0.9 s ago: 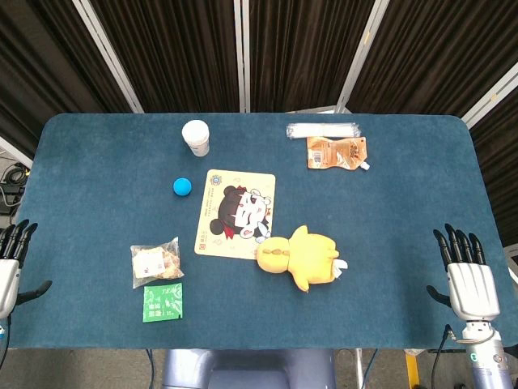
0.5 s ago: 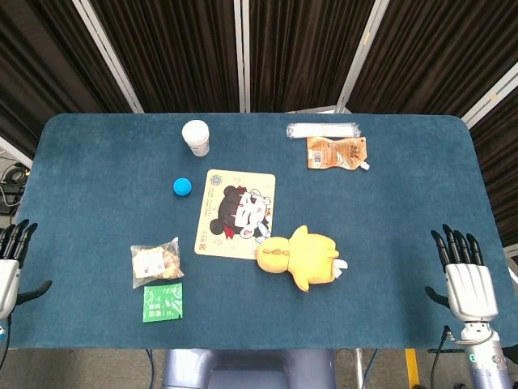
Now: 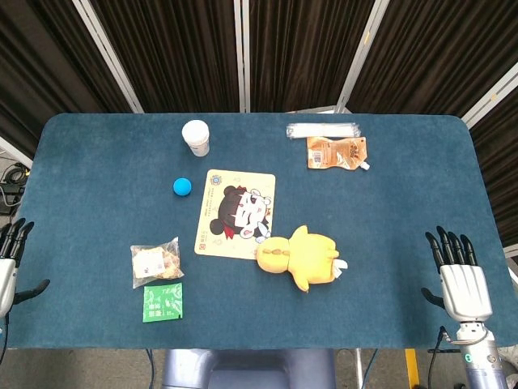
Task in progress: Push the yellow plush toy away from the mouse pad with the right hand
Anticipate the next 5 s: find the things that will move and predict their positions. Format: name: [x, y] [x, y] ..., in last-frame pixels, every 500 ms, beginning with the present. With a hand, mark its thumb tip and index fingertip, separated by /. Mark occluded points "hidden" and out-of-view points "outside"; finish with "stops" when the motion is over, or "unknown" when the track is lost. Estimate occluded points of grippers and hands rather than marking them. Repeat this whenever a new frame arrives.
yellow plush toy: [301, 258] [301, 258] [301, 258] [301, 258] [301, 258] [305, 254] [304, 255] [300, 257] [300, 256] [307, 252] [312, 248]
right robot hand: [422, 289]/[427, 233] [400, 278]/[393, 224] [338, 267]/[336, 220] [317, 272]/[308, 231] [305, 274]/[295, 237] [312, 271]/[303, 234] [311, 273]/[302, 234] [295, 275]/[285, 237] [293, 274]/[283, 236] [307, 268]/[298, 229] [322, 261]/[315, 221]

